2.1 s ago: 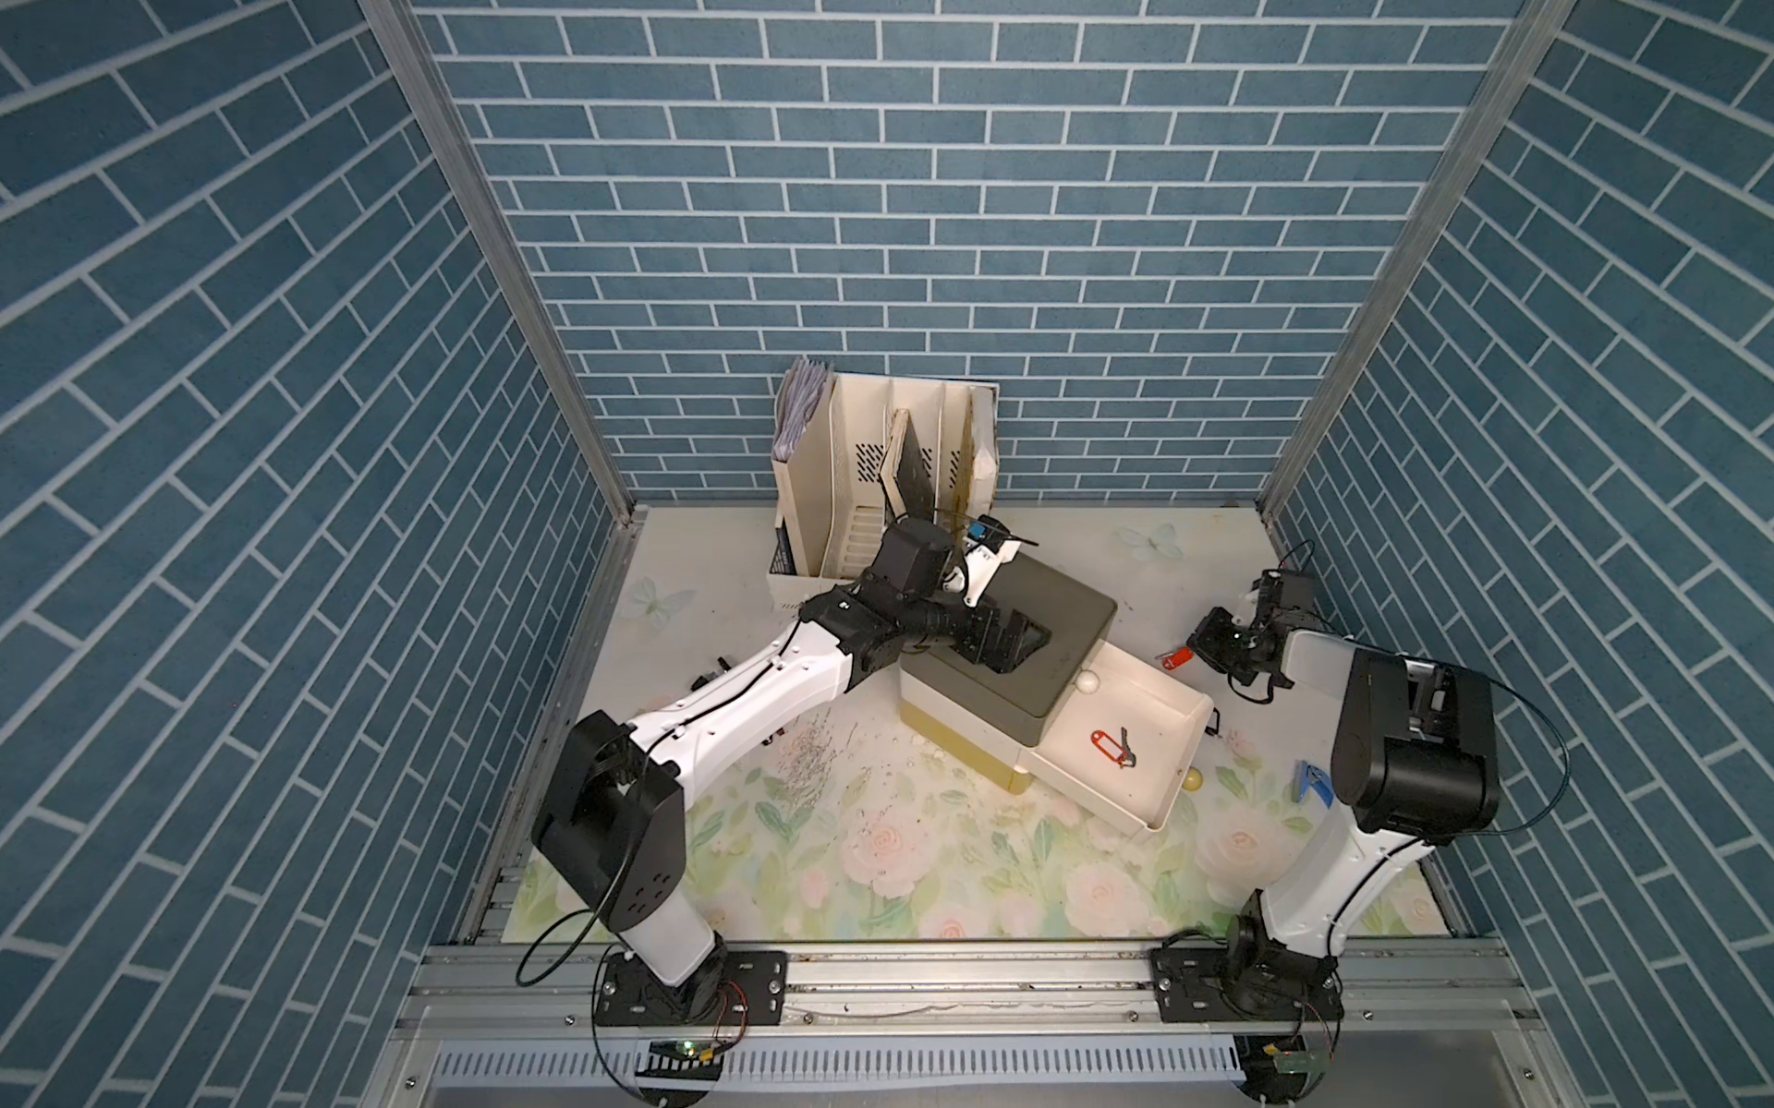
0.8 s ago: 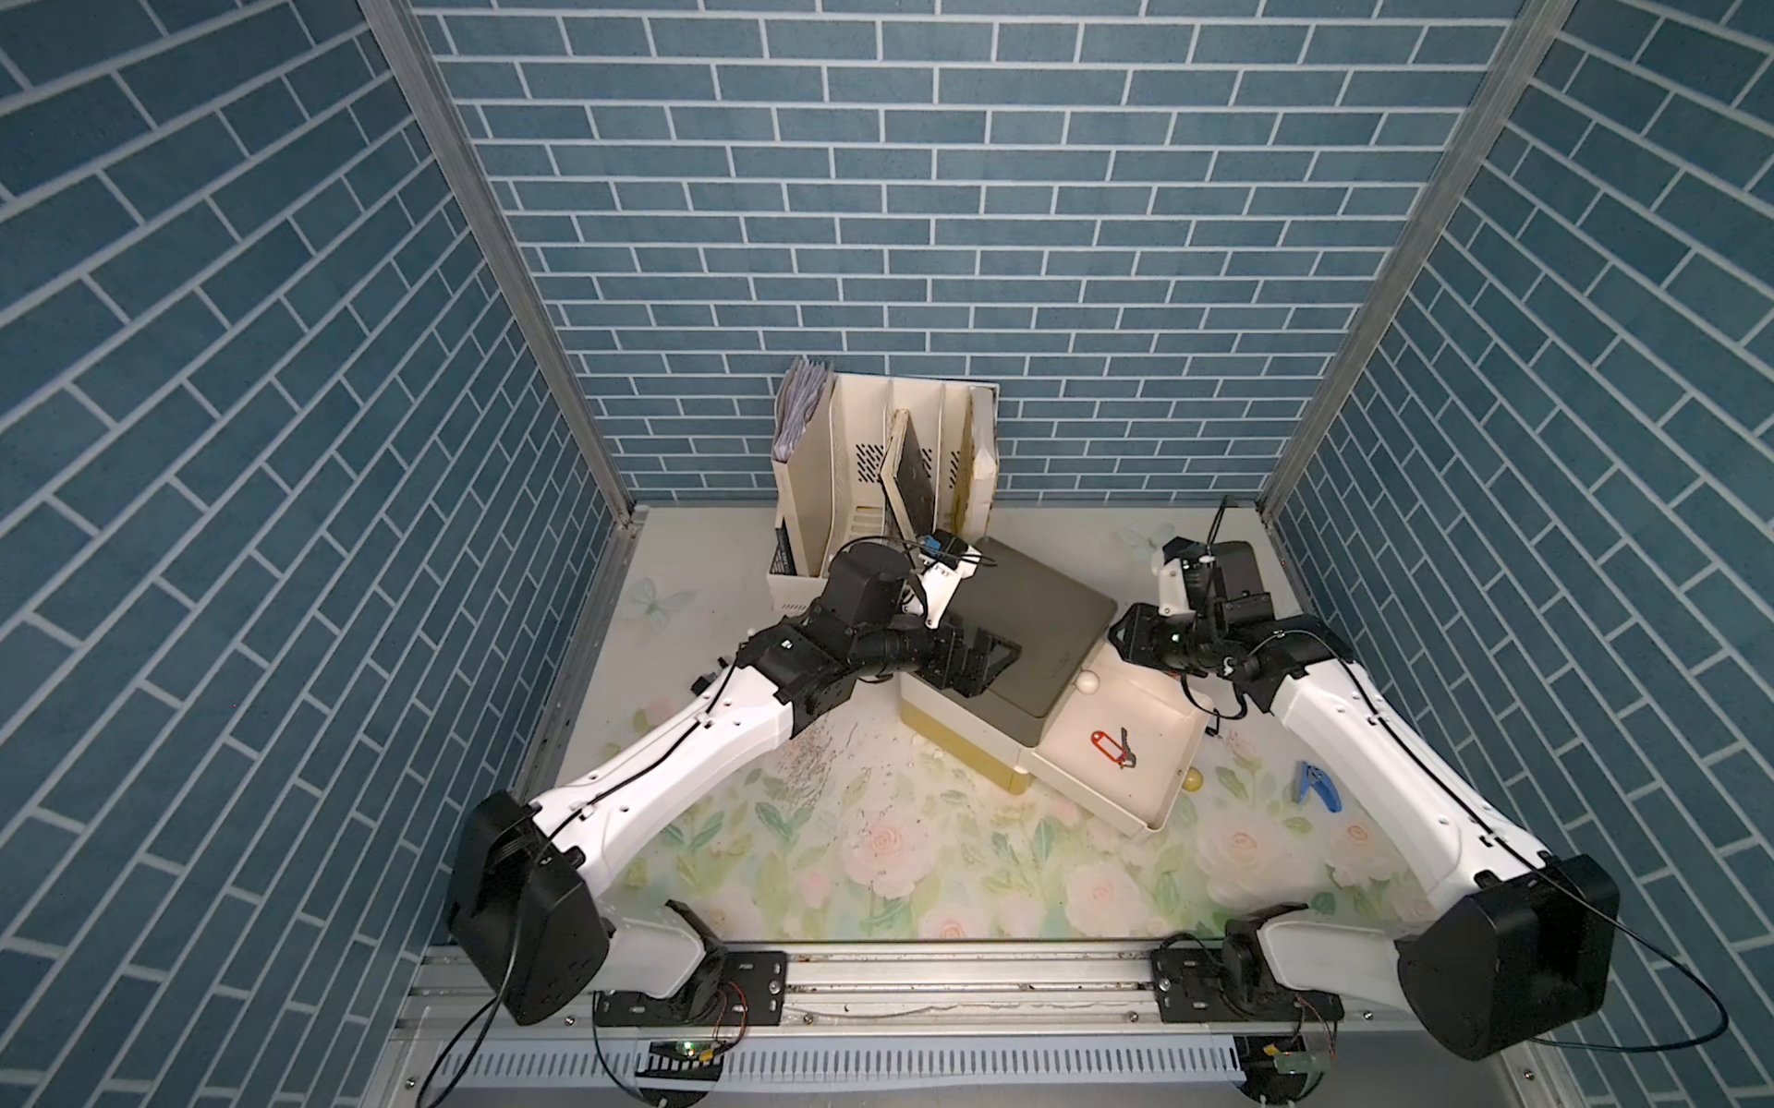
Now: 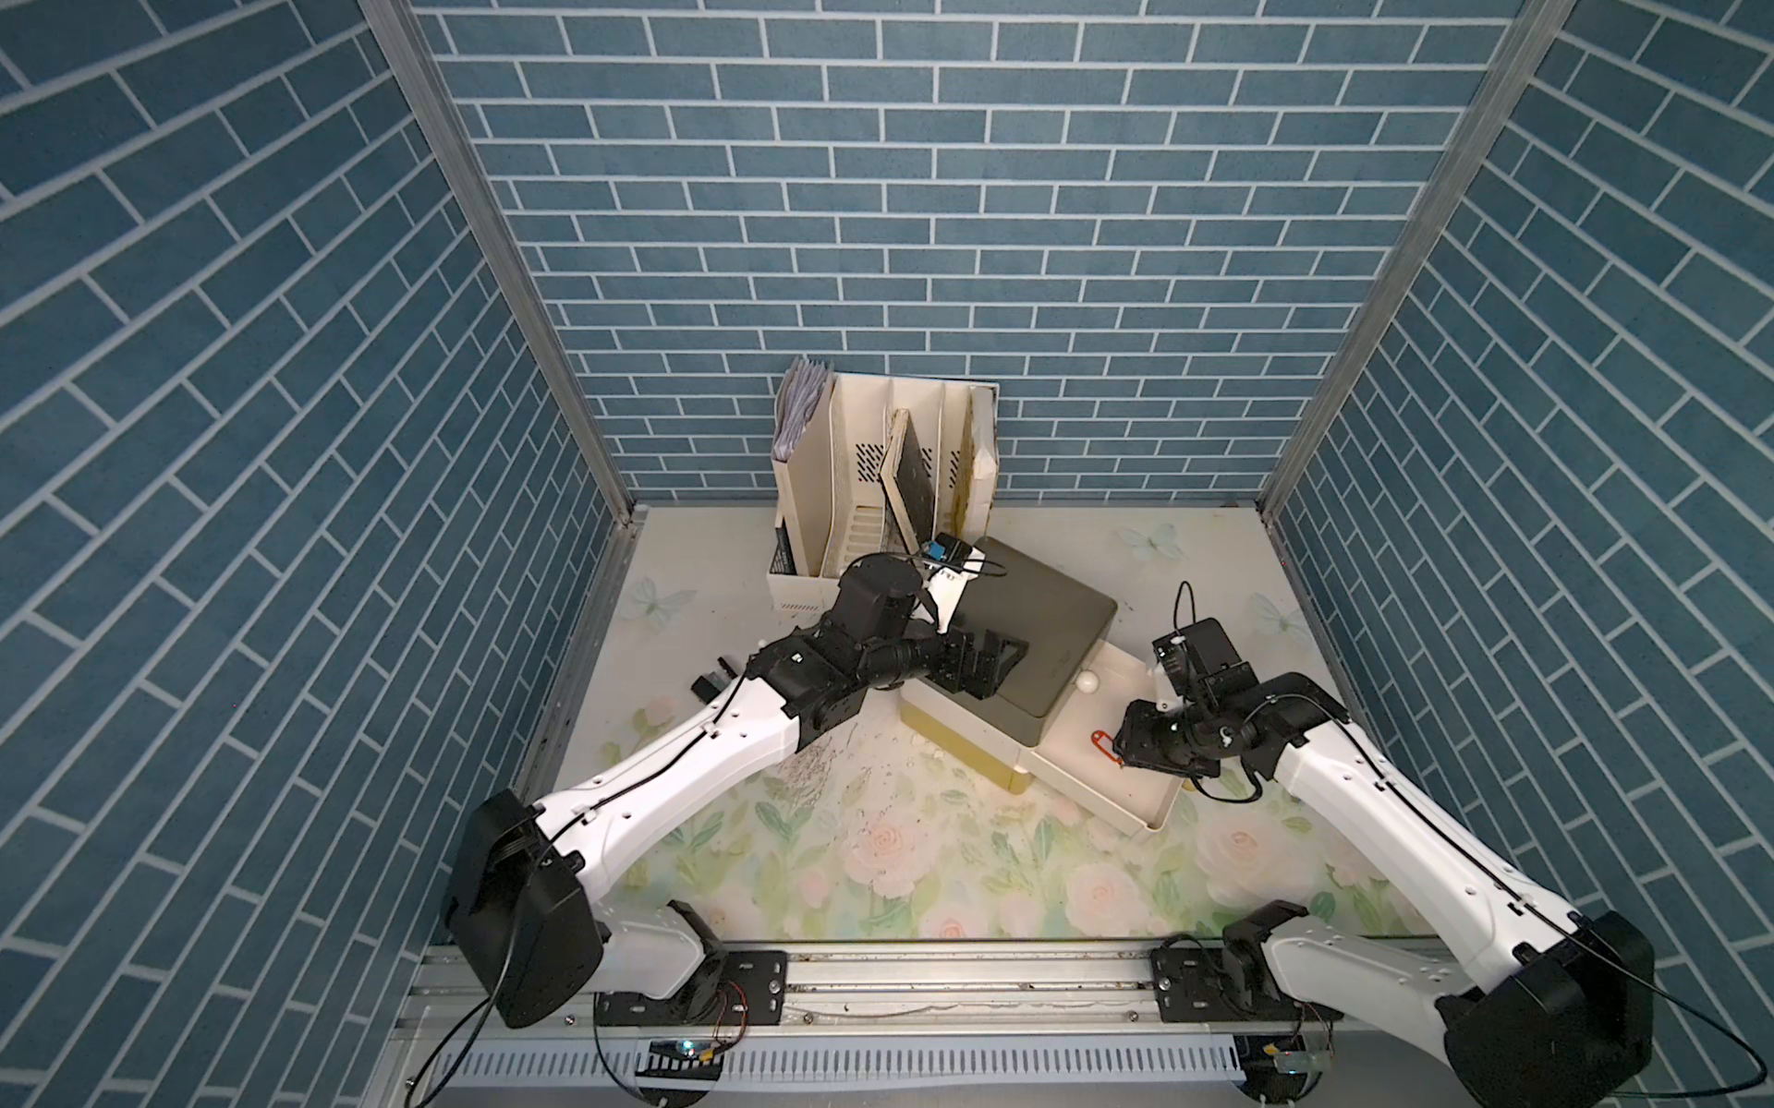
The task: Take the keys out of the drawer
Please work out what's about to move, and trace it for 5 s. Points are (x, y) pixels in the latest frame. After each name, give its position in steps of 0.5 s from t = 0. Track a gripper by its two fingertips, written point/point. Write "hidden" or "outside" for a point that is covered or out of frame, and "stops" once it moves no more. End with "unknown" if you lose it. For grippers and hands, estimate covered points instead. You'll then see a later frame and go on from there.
key with red tag: (1114, 748) (1114, 748) (1112, 742) (1109, 726) (1153, 648) (1195, 626) (1190, 631) (1172, 639) stops
robot's right gripper: (1112, 743)/(1140, 751) (1114, 753)/(1130, 757) (1111, 748)/(1123, 751) (1121, 722)/(1121, 722) (1161, 616)/(1161, 616) (1206, 603)/(1206, 603) (1208, 610)/(1208, 610) (1182, 615)/(1182, 615) (1173, 631)/(1173, 631) (1203, 637)/(1203, 637) (1201, 635)/(1208, 644)

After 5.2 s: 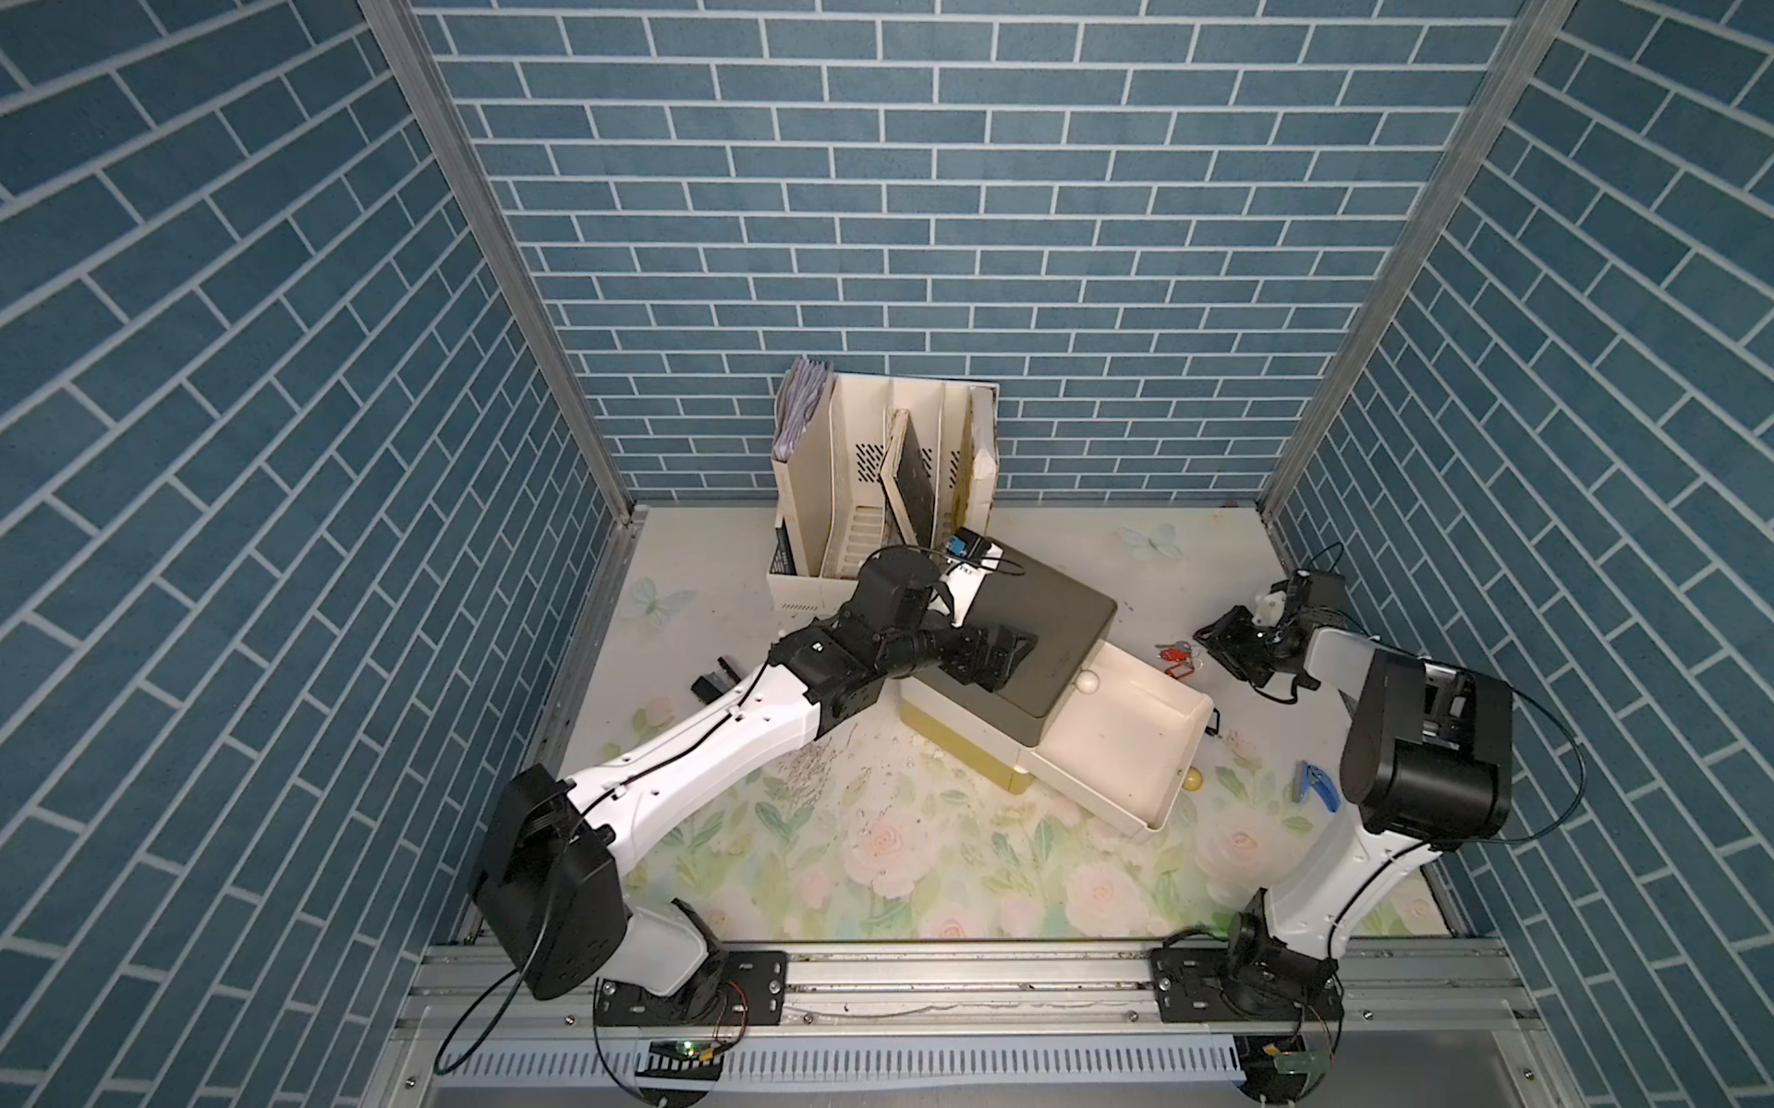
white drawer: (1120, 737) (1120, 737) (1120, 737) (1116, 734) (1096, 723) (1079, 713) (1078, 712) (1075, 711) (1068, 707) (1055, 699) (1037, 688)
robot's right gripper: (1202, 631)/(1214, 644) (1235, 599)/(1259, 622) (1206, 673)/(1245, 712) (1168, 710)/(1203, 748) (1143, 700)/(1162, 733) (1145, 687)/(1157, 711) (1164, 721)/(1171, 730) (1159, 721)/(1162, 726) (1144, 713)/(1146, 717) (1128, 708)/(1131, 710) (1111, 705)/(1113, 707)

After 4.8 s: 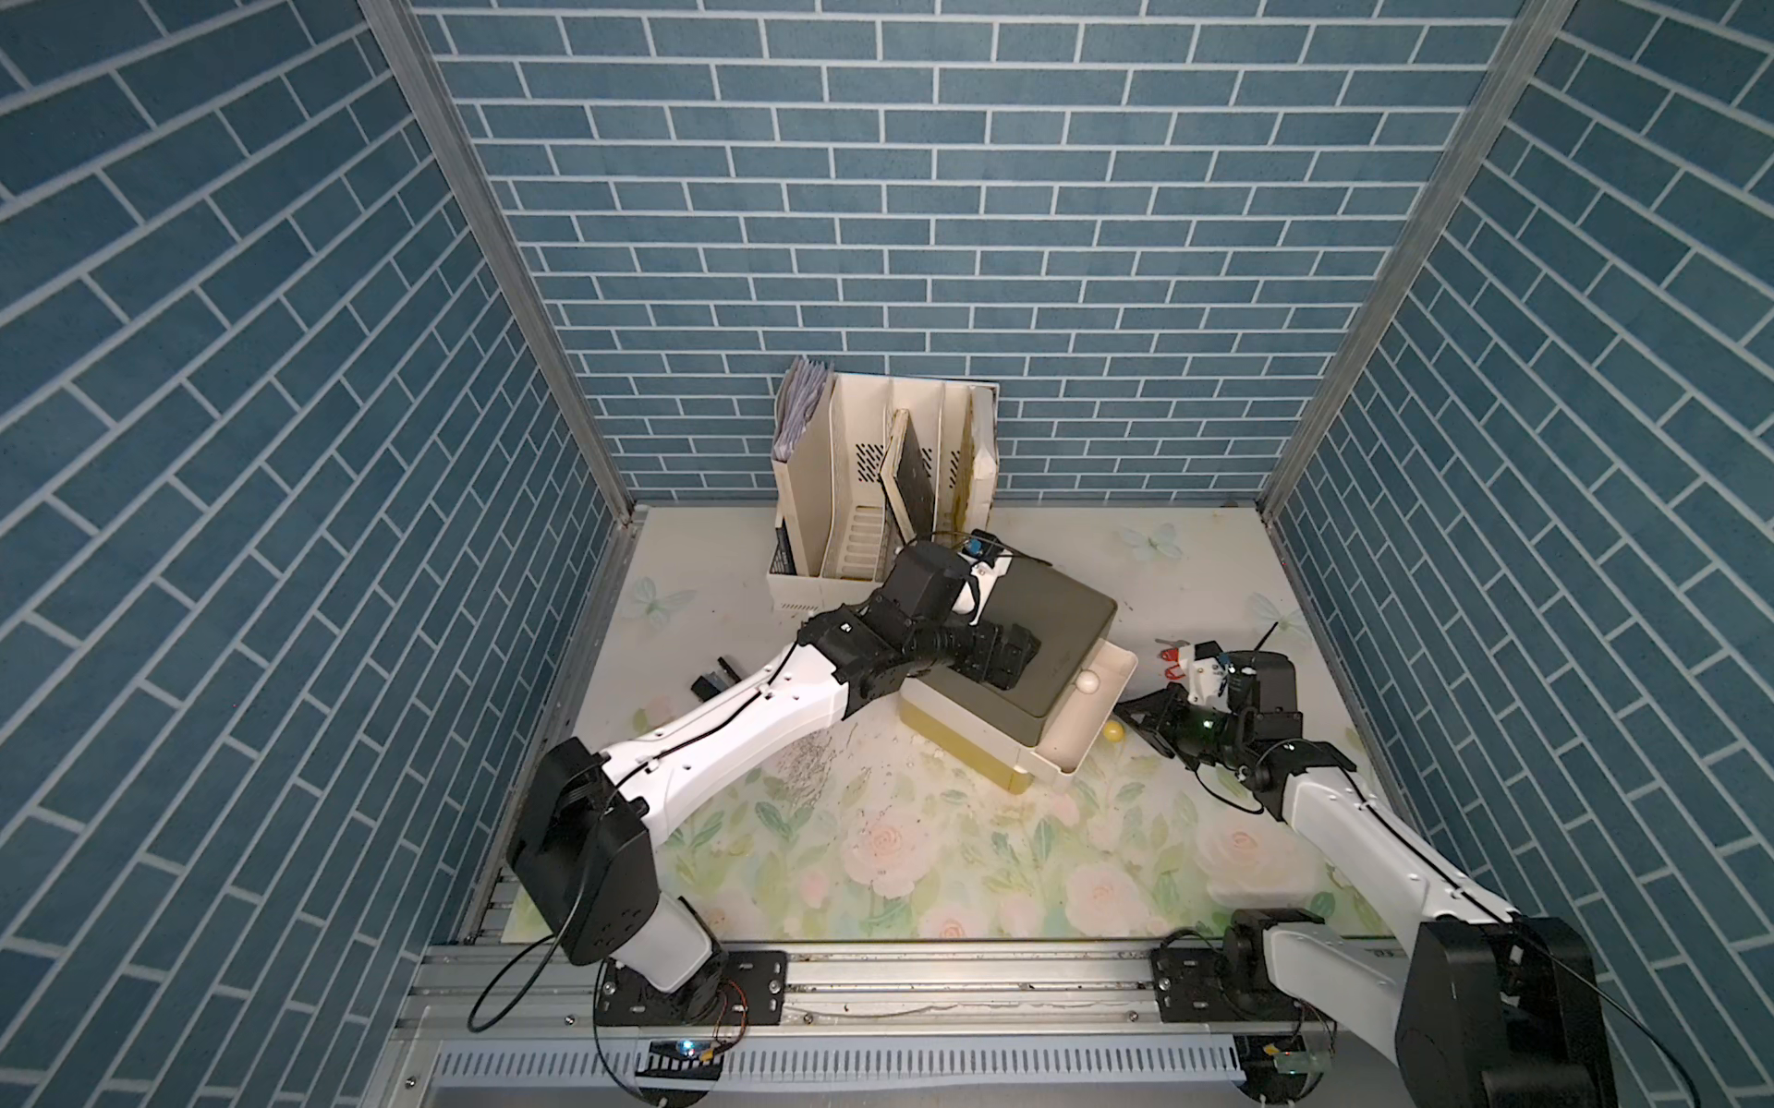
white drawer: (1045, 692) (1026, 681) (1012, 672) stops
robot's right gripper: (1117, 706)/(1119, 709) (1098, 699)/(1100, 701) (1081, 689)/(1084, 691) (1088, 684)/(1094, 691) (1135, 694)/(1147, 710) (1104, 735)/(1116, 755) (1082, 736)/(1093, 755) (1073, 738)/(1083, 755) (1068, 733)/(1076, 748) stops

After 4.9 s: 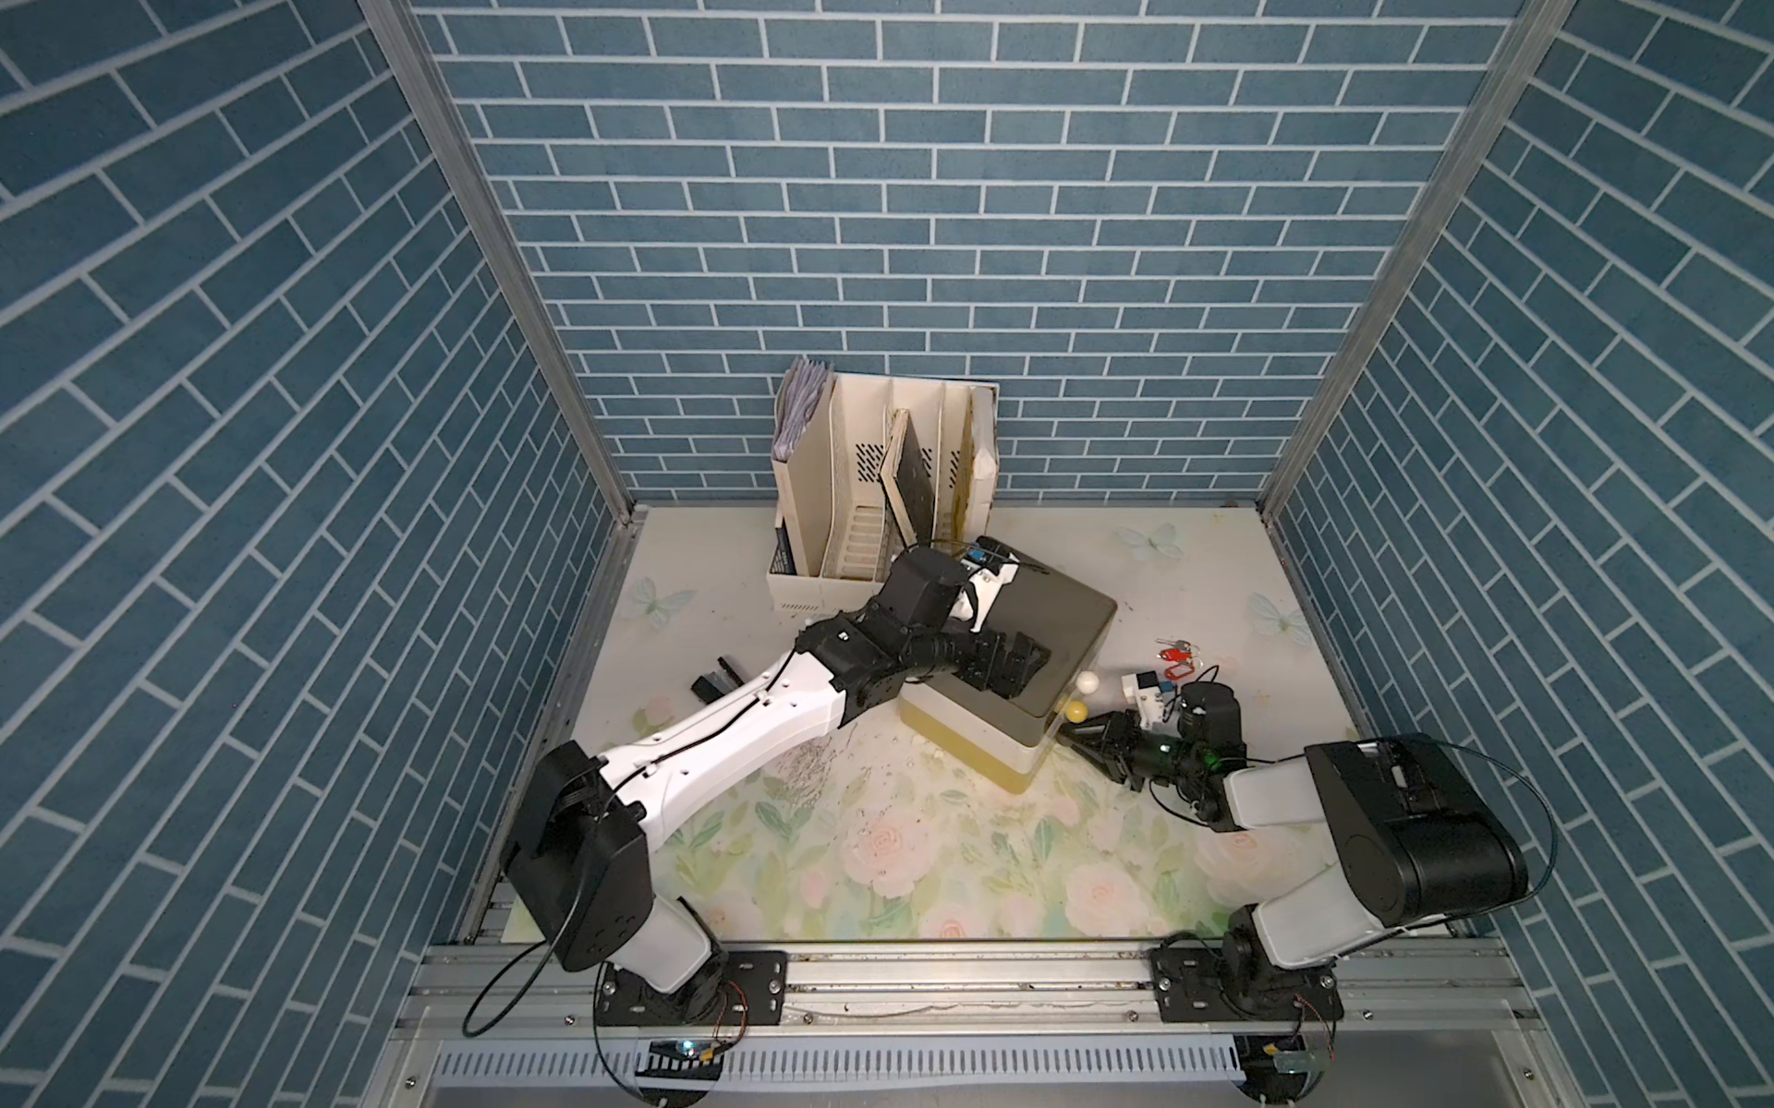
yellow drawer: (1001, 706) (1021, 718) (1050, 733) (1060, 741) (1062, 742) (1062, 742) (1082, 755) (1104, 767) stops
key with blue tag: hidden hidden (1064, 751) (1069, 755) (1070, 756) (1070, 756) (1088, 766) (1113, 788) stops
robot's right gripper: (1065, 728)/(1070, 738) (1083, 735)/(1088, 745) (1114, 757)/(1119, 767) (1130, 759)/(1139, 772) (1118, 701)/(1132, 709) (1081, 715)/(1094, 719) (1106, 748)/(1122, 750) (1132, 776)/(1150, 778) (1126, 775)/(1150, 777) (1100, 761)/(1128, 771) (1105, 762)/(1133, 774)

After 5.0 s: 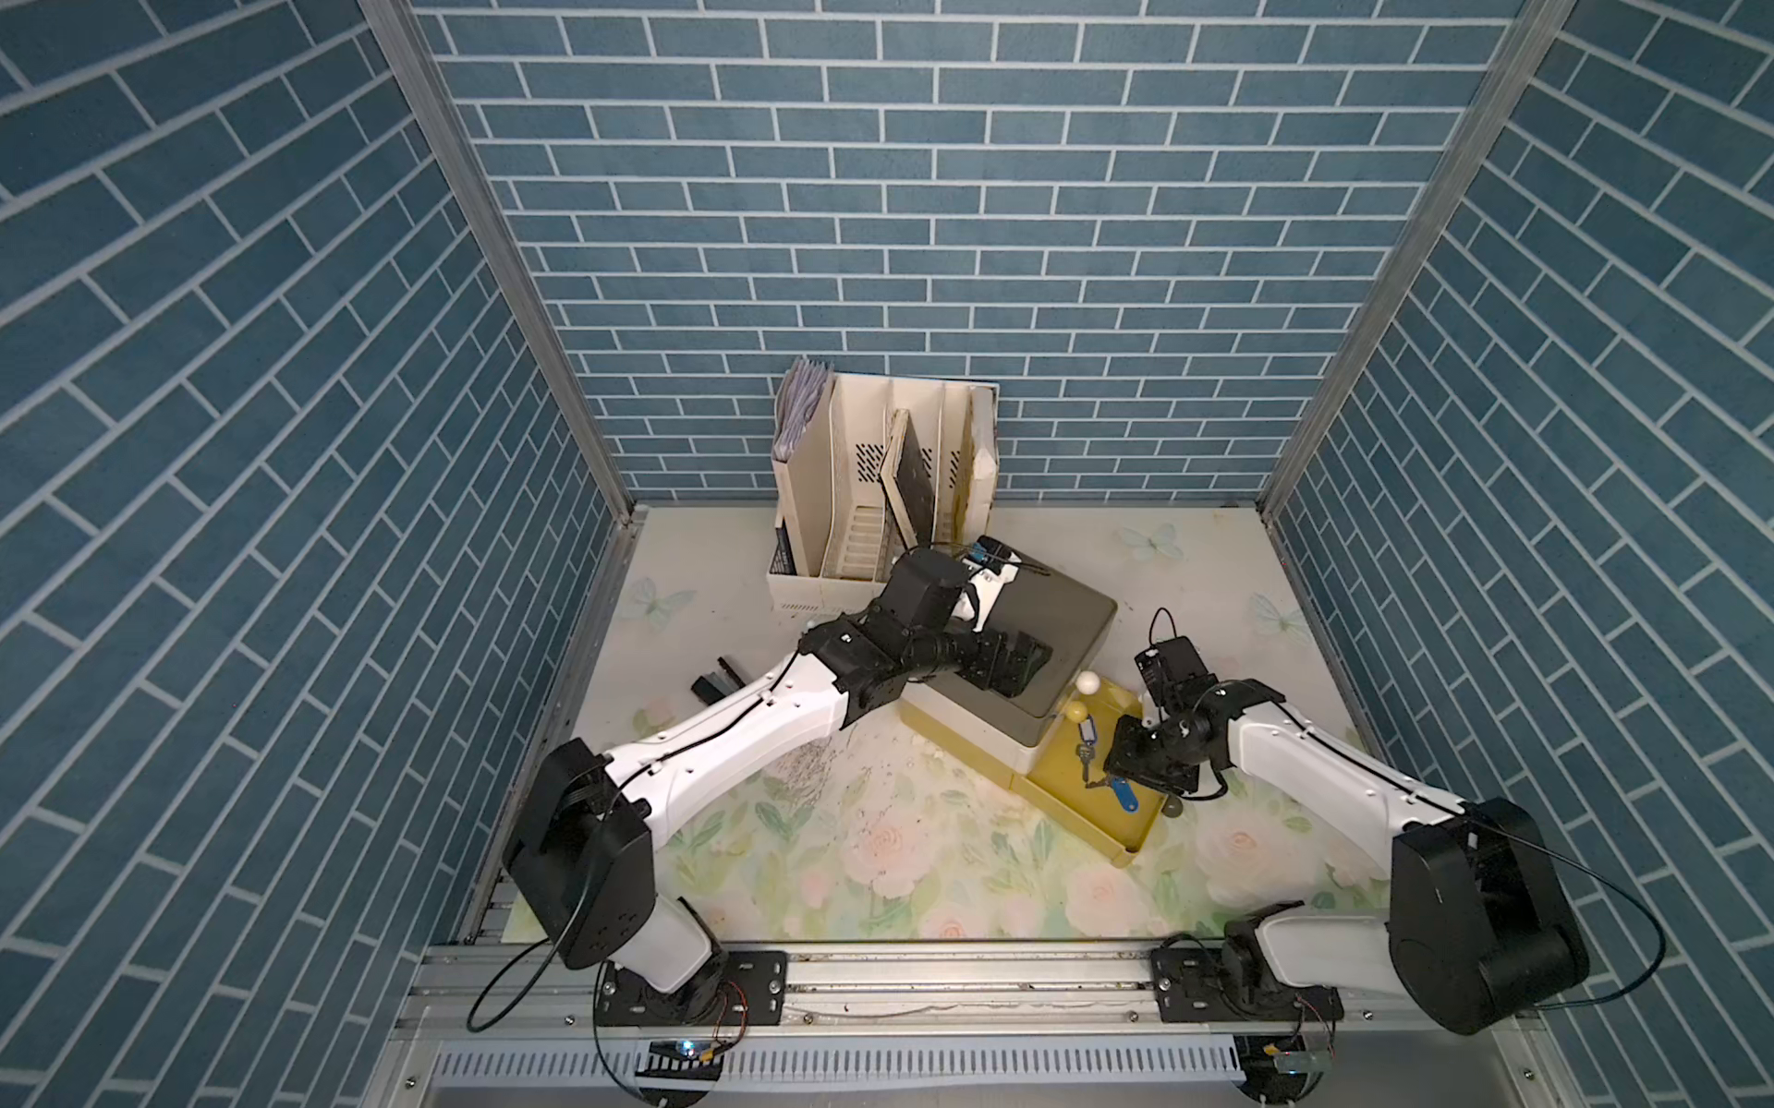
key with blue tag: (1117, 789) (1117, 789) (1114, 787) (1114, 786) (1115, 766) (1125, 715) (1144, 652) (1179, 605) (1168, 594) (1148, 601) (1145, 615)
robot's right gripper: (1105, 762)/(1133, 774) (1106, 775)/(1128, 784) (1109, 772)/(1122, 778) (1114, 766)/(1117, 768) (1115, 760)/(1115, 760) (1128, 707)/(1128, 707) (1149, 640)/(1149, 640) (1196, 584)/(1196, 584) (1187, 576)/(1187, 576) (1162, 587)/(1162, 587) (1163, 600)/(1163, 600)

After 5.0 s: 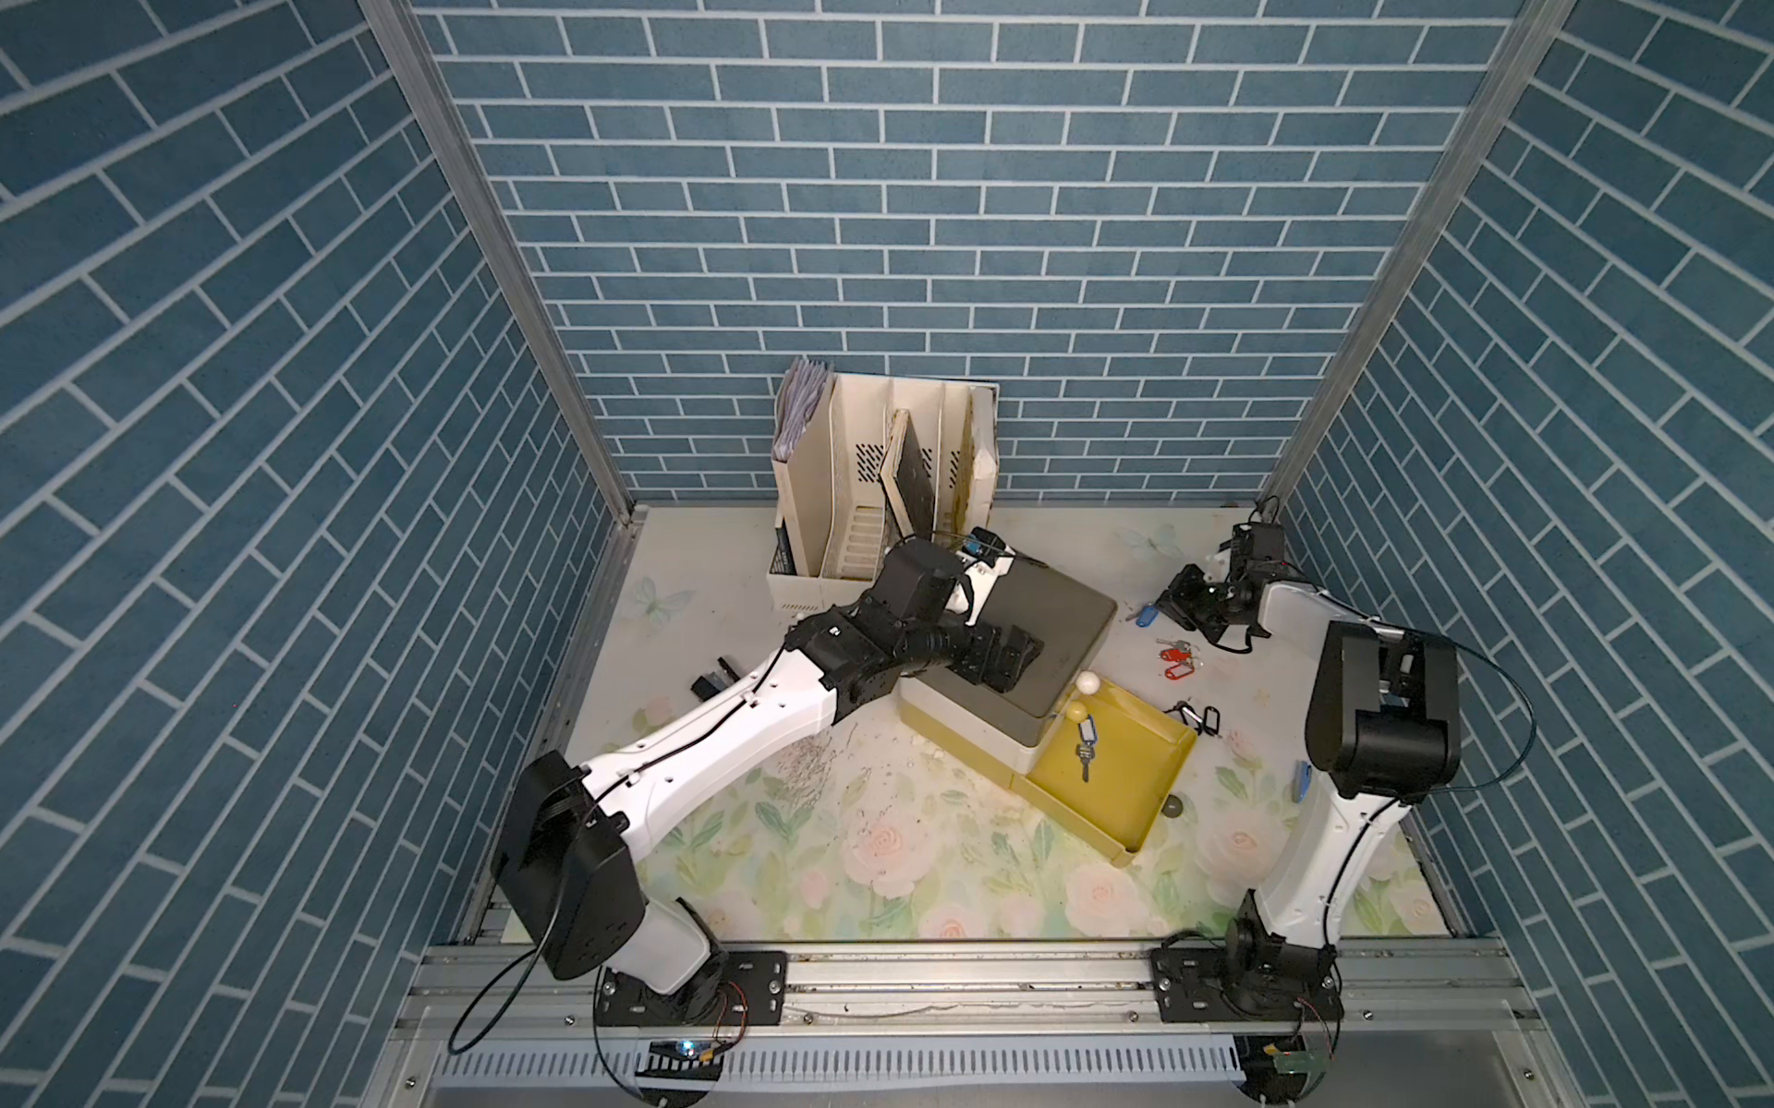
robot's right gripper: (1163, 600)/(1163, 600) (1175, 587)/(1175, 587) (1174, 589)/(1175, 590) (1174, 583)/(1182, 596) (1184, 556)/(1197, 568) (1120, 646)/(1138, 653) (1098, 737)/(1119, 744) (1086, 741)/(1101, 746) stops

